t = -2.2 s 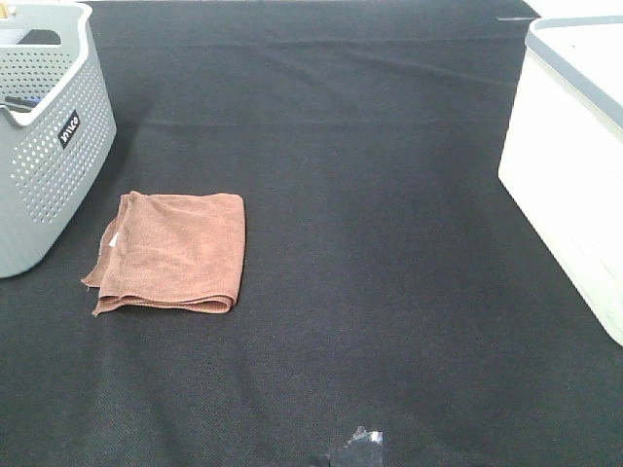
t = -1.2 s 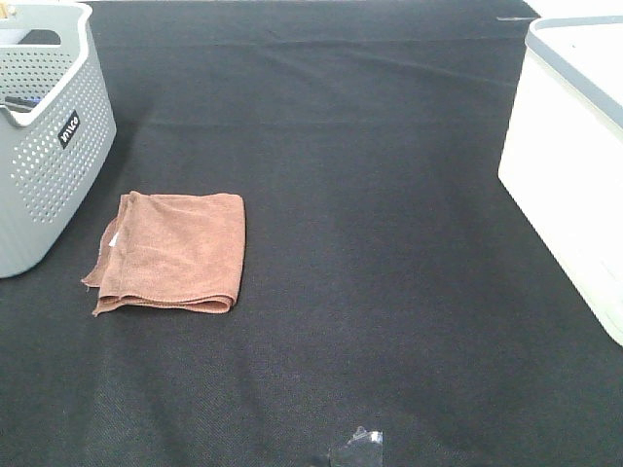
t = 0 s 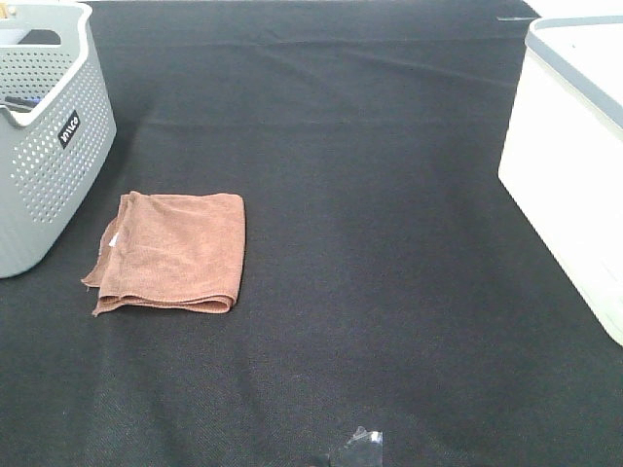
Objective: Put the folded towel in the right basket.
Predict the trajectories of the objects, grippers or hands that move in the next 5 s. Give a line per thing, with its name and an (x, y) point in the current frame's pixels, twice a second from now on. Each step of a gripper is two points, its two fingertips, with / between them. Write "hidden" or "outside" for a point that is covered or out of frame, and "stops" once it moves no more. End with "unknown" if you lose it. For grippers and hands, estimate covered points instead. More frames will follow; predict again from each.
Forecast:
black robot gripper: outside outside outside outside outside outside outside (298, 114)/(373, 167) (273, 149)/(344, 195) (247, 184)/(314, 222) (212, 211)/(277, 243)

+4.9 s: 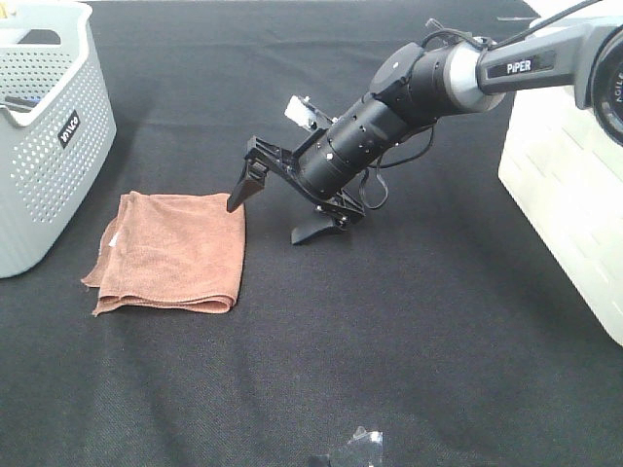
folded brown towel: (171, 252) (170, 252) (122, 266) (124, 264) (169, 205) (264, 78) (472, 4) hidden (618, 91) hidden hidden
black robot gripper: (229, 209)/(293, 242) (167, 217)/(232, 246) (115, 258)/(161, 265) (120, 260)/(134, 256) (158, 186)/(167, 184) (211, 69)/(220, 67) outside outside outside outside outside

